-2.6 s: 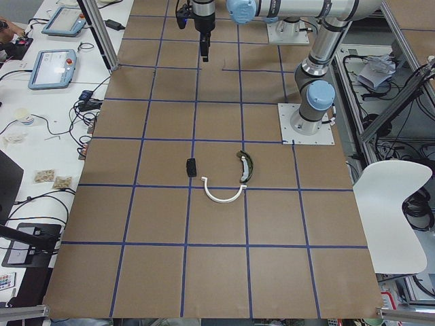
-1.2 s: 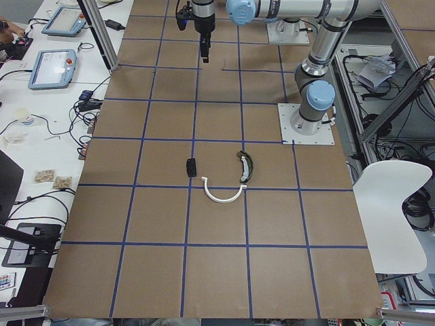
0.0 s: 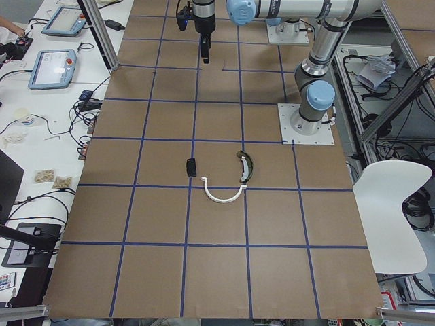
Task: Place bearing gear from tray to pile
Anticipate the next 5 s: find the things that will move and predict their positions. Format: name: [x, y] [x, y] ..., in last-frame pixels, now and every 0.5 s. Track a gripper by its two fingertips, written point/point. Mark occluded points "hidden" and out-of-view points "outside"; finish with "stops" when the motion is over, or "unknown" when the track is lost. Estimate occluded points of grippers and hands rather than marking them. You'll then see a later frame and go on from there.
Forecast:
robot's left gripper: [207, 64]/[208, 50] [207, 64]/[208, 50] [206, 64]/[208, 51] [206, 63]/[208, 50] [206, 63]/[208, 49] [206, 64]/[208, 50] [203, 72]/[203, 59] [195, 72]/[196, 59] [196, 76]/[196, 64] [200, 85]/[200, 74] [202, 87]/[201, 77]
robot's right gripper: outside outside outside [195, 17]/[194, 15] [194, 39]/[194, 37] [192, 37]/[191, 31] outside outside outside outside outside

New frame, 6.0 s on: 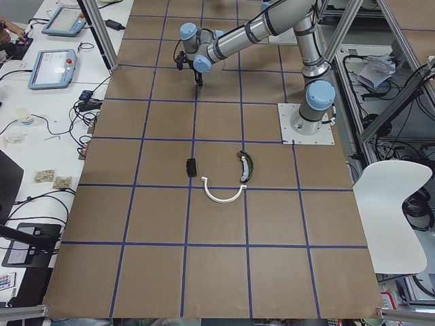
small black bearing gear: [200, 84] [191, 86] [196, 120] [204, 157] [212, 169] [214, 172] stops
robot's left gripper: [201, 86]/[201, 83] [192, 88]/[192, 85] [186, 118]/[186, 114] [206, 157]/[206, 153] [215, 169]/[214, 165] [216, 172]/[215, 168] [216, 178]/[214, 164] [206, 169]/[205, 152] [190, 135]/[190, 120] [187, 106]/[186, 93] [187, 103]/[186, 91]
robot's right gripper: outside outside outside outside outside outside outside outside [208, 21]/[208, 18] [209, 35]/[209, 32] [209, 37]/[209, 33]

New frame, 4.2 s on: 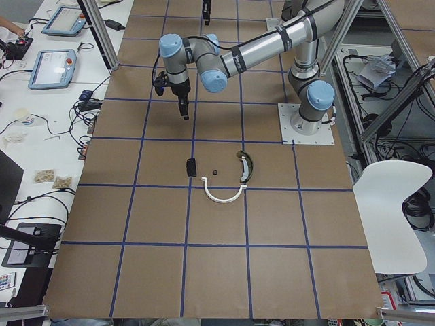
small black bearing gear: [207, 23] hidden hidden hidden [212, 57] stops
robot's left gripper: [187, 119]/[187, 105] [187, 104]/[186, 91] [187, 103]/[187, 90] [189, 96]/[188, 84] [195, 78]/[194, 65] [200, 65]/[201, 53] [206, 61]/[207, 50] [210, 61]/[212, 50] [210, 62]/[212, 54] stops
robot's right gripper: [208, 27]/[209, 24] [209, 37]/[209, 33] [208, 36]/[209, 29] [202, 16]/[204, 5] outside outside stops

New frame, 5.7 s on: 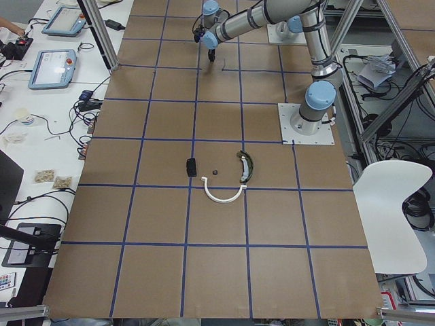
small black bearing gear: [212, 57] [213, 56] [214, 55] [215, 54] [215, 54] [215, 55] [215, 55] [214, 55] [210, 65] [204, 98] [197, 131]
robot's left gripper: [212, 62]/[213, 57] [213, 60]/[213, 60] [213, 57]/[213, 57] [213, 56]/[213, 56] [213, 59]/[214, 54] [214, 60]/[216, 49] [214, 61]/[216, 51] [215, 60]/[216, 56] [210, 59]/[211, 56] [188, 80]/[188, 76] [183, 127]/[183, 122]

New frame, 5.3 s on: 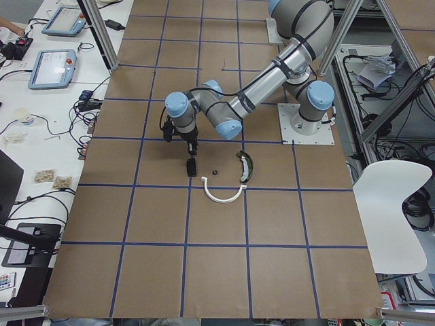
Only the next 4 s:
small black bearing gear: [193, 153] [205, 165] [208, 167] [211, 168] stops
robot's left gripper: [196, 150]/[196, 145] [208, 162]/[208, 156] [213, 170]/[213, 164] [215, 171]/[215, 164] [205, 167]/[205, 149] [187, 121]/[188, 105] [189, 71]/[190, 57] [194, 61]/[196, 47] [197, 61]/[198, 47]

